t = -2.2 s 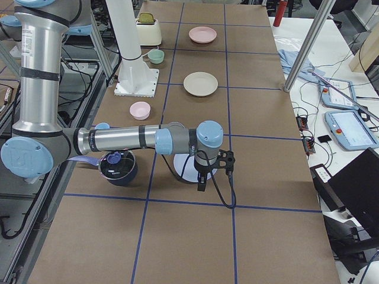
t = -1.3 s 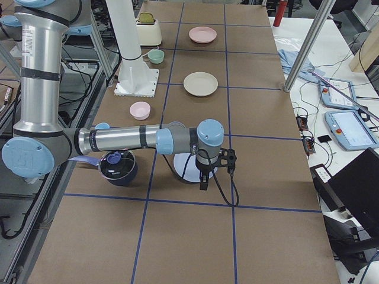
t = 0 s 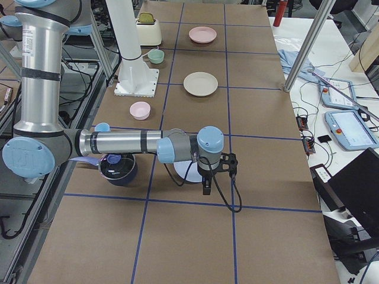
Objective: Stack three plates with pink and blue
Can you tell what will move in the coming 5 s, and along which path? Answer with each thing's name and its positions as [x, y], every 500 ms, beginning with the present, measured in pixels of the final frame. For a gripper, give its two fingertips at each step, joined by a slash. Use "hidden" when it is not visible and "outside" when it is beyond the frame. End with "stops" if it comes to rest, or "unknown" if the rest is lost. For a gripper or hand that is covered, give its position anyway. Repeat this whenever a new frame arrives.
pink plate: [203, 35] [203, 35] [203, 35] [203, 35] [203, 35] [203, 35] [203, 35] [203, 35] [203, 36] [205, 38] [211, 43]
robot's left gripper: outside outside outside outside [207, 8]/[205, 13] [205, 20]/[202, 24] [204, 24]/[202, 27] [204, 26]/[201, 29] [202, 29]/[202, 29] [205, 29]/[205, 30] [207, 36]/[207, 36]
robot's right gripper: [206, 172]/[206, 191] [206, 173]/[206, 192] [206, 172]/[207, 192] [205, 169]/[206, 189] [204, 167]/[206, 186] [203, 167]/[205, 185] [203, 166]/[205, 185] [203, 166]/[205, 185] [203, 166]/[205, 185] [203, 165]/[205, 183] [203, 161]/[204, 178]

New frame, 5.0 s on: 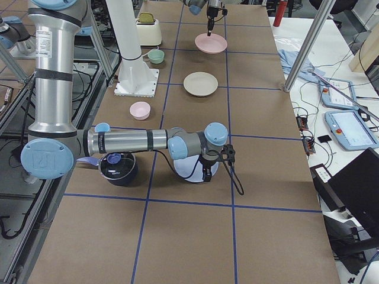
pink plate: [211, 43] [207, 56] [204, 70] [202, 77] [201, 80] [201, 84] stops
blue plate: [195, 165] [195, 165] [195, 165] [195, 165] [195, 165] [195, 165] [195, 164] [195, 163] [196, 162] [198, 157] [205, 142]
robot's left gripper: [207, 36]/[207, 36] [203, 54]/[203, 55] [200, 65]/[200, 66] [200, 68]/[200, 68] [198, 69]/[199, 70] [198, 67]/[199, 69] stops
robot's right gripper: [203, 161]/[204, 178] [202, 164]/[204, 181] [202, 165]/[204, 182] [202, 165]/[204, 182] [201, 164]/[203, 182] [199, 165]/[200, 182] [196, 168]/[198, 185] [195, 169]/[197, 186] [196, 172]/[197, 187] [196, 179]/[196, 182] [201, 164]/[200, 165]

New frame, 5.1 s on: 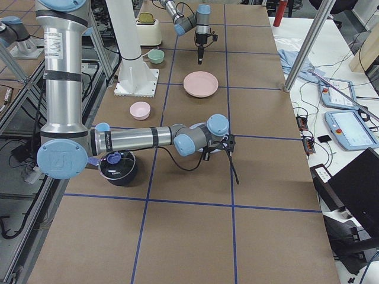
blue plate: [207, 138] [208, 107] [210, 77] [205, 74] [202, 74] [201, 77] [201, 81] stops
robot's left gripper: [199, 63]/[199, 65] [203, 49]/[203, 51] [204, 41]/[205, 42] [205, 40]/[205, 41] [205, 40]/[205, 41] [205, 40]/[205, 41] [208, 34]/[207, 35] [216, 12]/[214, 14] outside outside outside
robot's right gripper: [204, 153]/[204, 154] [210, 112]/[210, 113] [201, 88]/[201, 89] [194, 84]/[194, 84] [195, 82]/[194, 83] [198, 80]/[194, 88] [208, 86]/[201, 98] [217, 114]/[212, 129] [214, 146]/[213, 164] [213, 158]/[214, 177] [214, 163]/[214, 182]

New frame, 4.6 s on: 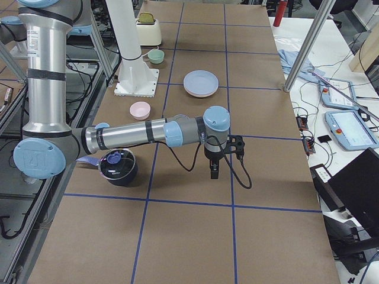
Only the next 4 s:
robot's right gripper: [213, 159]/[214, 178] [215, 164]/[215, 183] [216, 166]/[216, 185] [217, 166]/[217, 185] [219, 165]/[219, 184] [218, 166]/[219, 184] [217, 168]/[219, 187] stops

